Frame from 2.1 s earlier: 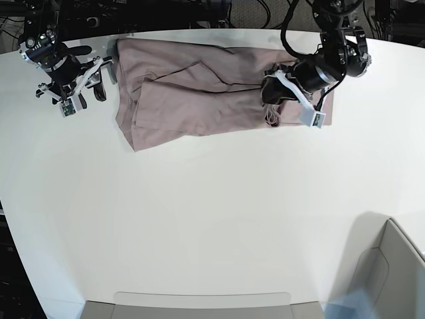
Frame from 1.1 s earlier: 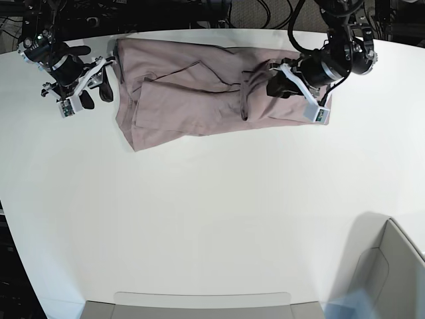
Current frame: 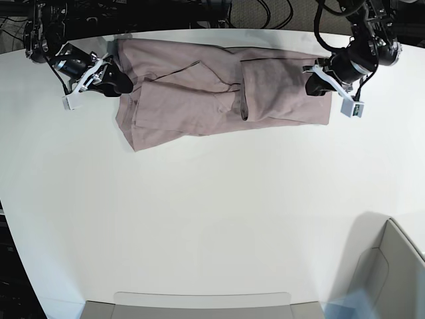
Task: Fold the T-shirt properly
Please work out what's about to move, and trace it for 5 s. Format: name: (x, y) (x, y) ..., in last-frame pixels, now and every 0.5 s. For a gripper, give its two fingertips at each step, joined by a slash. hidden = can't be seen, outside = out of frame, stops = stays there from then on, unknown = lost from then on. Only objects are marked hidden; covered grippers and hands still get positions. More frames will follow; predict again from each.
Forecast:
dusty pink T-shirt: (212, 92) (212, 92) (213, 91) (200, 98) (178, 113) (175, 124) (181, 127) (186, 129) (190, 130) stops
robot's left gripper: (309, 89)/(306, 88) (309, 86)/(306, 86) (308, 81)/(305, 80) (308, 81)/(305, 80) (308, 76)/(305, 76) (315, 77)/(312, 77) (317, 78)/(314, 77) (317, 78)/(314, 77) (316, 78)/(313, 77) (234, 81)/(233, 81) (191, 84)/(191, 84)
robot's right gripper: (129, 93)/(119, 95) (113, 100)/(102, 101) (149, 97)/(139, 100) (155, 106)/(153, 107) (78, 134)/(76, 134) (141, 150)/(138, 151) (183, 152)/(180, 154) (227, 137)/(212, 150) (228, 142)/(210, 155) (122, 152)/(122, 153) (120, 141)/(119, 142)

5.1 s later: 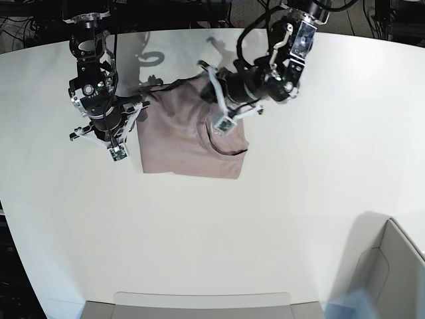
dusty pink T-shirt: (192, 129) (214, 123) (222, 128) (229, 133) (231, 137) (278, 148) (309, 154) (333, 150) stops
robot's left gripper: (208, 93)/(208, 93) (257, 113)/(257, 113) (237, 104)/(237, 104) (276, 139)/(276, 139) (215, 126)/(214, 126) (270, 130)/(270, 130) (308, 136)/(308, 136) (338, 142)/(338, 142) (362, 62)/(362, 62) outside outside
robot's right gripper: (120, 142)/(119, 142) (118, 146)/(118, 146) (181, 132)/(181, 132) (174, 132)/(173, 132) (93, 106)/(93, 106) (92, 104)/(92, 104) (107, 103)/(107, 103) (105, 102)/(105, 102) (110, 13)/(110, 13) outside outside

